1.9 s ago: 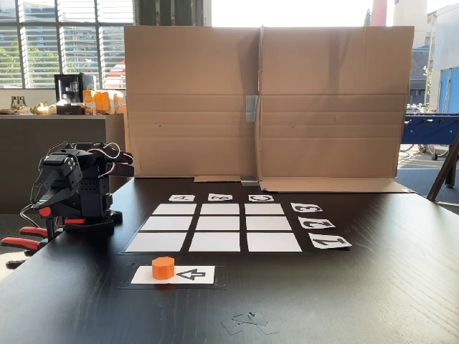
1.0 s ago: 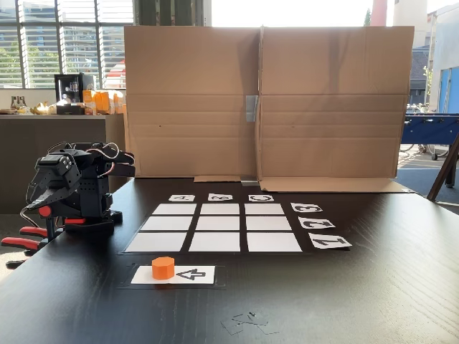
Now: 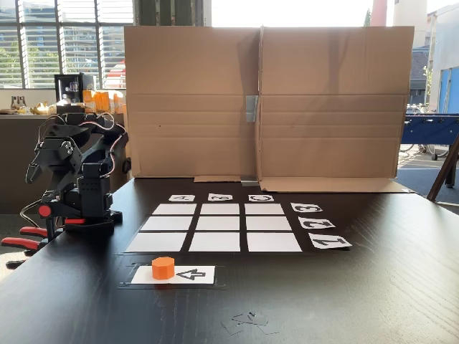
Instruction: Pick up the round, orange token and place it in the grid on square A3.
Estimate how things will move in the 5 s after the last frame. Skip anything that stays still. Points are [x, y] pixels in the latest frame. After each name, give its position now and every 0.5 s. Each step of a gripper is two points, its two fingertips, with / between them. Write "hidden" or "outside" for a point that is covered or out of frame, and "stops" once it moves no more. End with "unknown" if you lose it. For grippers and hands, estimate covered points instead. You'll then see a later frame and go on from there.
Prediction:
orange token: [163, 268] [163, 268] [163, 268] [163, 268] [163, 268] [163, 268] [163, 268] [163, 268] [163, 268] [160, 267] [155, 247]
black robot gripper: [46, 196]/[28, 182] [52, 192]/[32, 176] [72, 205]/[66, 195] [92, 219]/[100, 214] [112, 232]/[135, 233] [119, 249]/[153, 249] [125, 259]/[166, 258] [143, 256]/[190, 251] [146, 267]/[194, 262] [148, 274]/[169, 276] [143, 254]/[166, 254]

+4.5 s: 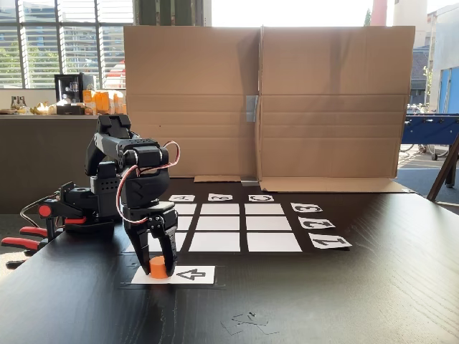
orange token: [160, 267] [155, 247] [150, 227] [146, 206] [161, 193] [176, 179] [173, 183] [166, 191] [168, 200] [170, 206] [173, 205]
black robot gripper: [148, 274]/[169, 276] [143, 254]/[166, 254] [138, 234]/[163, 231] [133, 214]/[159, 209] [153, 200]/[172, 194] [173, 185]/[185, 179] [174, 188]/[179, 183] [171, 196]/[171, 191] [173, 205]/[172, 200] [174, 211]/[174, 206] [177, 211]/[176, 206]

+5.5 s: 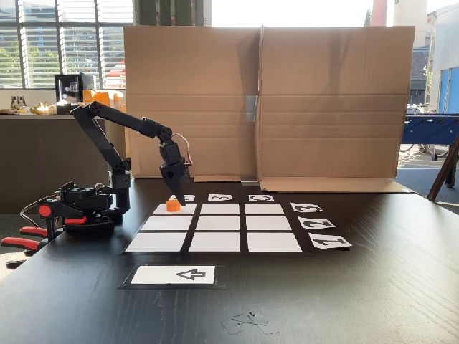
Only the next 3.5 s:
black robot gripper: [184, 206]/[188, 184] [215, 156]/[229, 118] [129, 155]/[129, 138] [52, 164]/[44, 161] [21, 201]/[21, 190] [24, 206]/[24, 198] stops

